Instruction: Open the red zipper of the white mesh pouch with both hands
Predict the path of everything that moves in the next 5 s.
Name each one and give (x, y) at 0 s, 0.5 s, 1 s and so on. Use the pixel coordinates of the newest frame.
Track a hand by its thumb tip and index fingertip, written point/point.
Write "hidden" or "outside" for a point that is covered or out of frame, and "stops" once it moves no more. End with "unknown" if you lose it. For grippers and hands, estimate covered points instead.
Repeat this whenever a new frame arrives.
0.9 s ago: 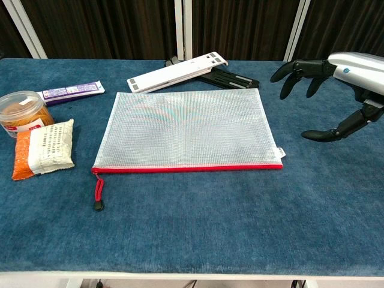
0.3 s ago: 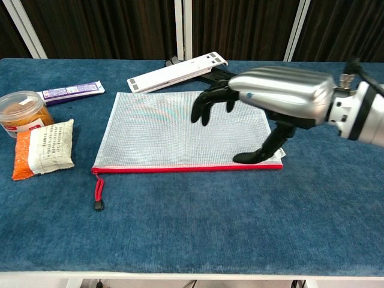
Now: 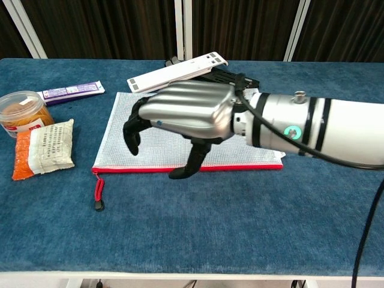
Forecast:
white mesh pouch with red zipper: (187, 131) (187, 131) (187, 131) (187, 131) (188, 130) (192, 128) (192, 127) (192, 127) (189, 128) (186, 127) (182, 123)
left robot hand: outside outside outside outside outside (44, 139)/(61, 92) (88, 140)/(106, 95) (117, 140)/(135, 100) (118, 136)/(135, 107) (115, 129)/(128, 102) (111, 118)/(126, 96)
right robot hand: (169, 175)/(136, 154) (119, 191)/(101, 180) (101, 196)/(86, 189) (98, 191)/(94, 189) (106, 163)/(103, 161) (116, 124)/(113, 121) (117, 117)/(113, 115) (118, 113)/(114, 111) (122, 112)/(119, 109) (136, 117)/(133, 114) (145, 121)/(142, 117)

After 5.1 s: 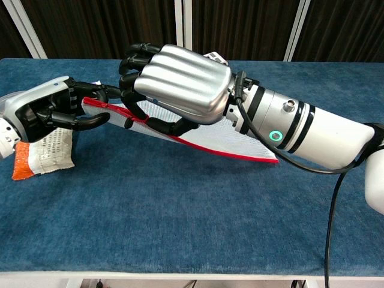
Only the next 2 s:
white mesh pouch with red zipper: (181, 122) (174, 120) (169, 116) (169, 121) (172, 128)
left robot hand: (110, 116)/(126, 95) (100, 115)/(120, 97) (92, 120)/(111, 101) (85, 130)/(105, 108) (78, 140)/(103, 114)
right robot hand: (147, 121)/(144, 118) (189, 124)/(186, 121) (260, 130)/(257, 127) (310, 143)/(294, 123) (317, 155)/(283, 112)

